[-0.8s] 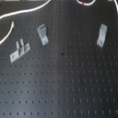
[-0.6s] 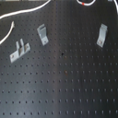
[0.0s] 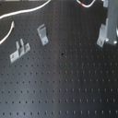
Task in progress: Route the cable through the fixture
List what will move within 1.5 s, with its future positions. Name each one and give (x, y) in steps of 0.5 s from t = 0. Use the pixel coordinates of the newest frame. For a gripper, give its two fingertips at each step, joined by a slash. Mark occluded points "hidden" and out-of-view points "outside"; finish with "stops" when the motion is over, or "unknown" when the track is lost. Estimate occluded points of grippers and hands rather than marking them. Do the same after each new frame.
white cable with red tape: (109, 6) (106, 13) (102, 21) (98, 27)
robot gripper: (105, 7)/(107, 6) (103, 15)/(105, 14) (99, 23)/(101, 22) (95, 27)/(96, 26)

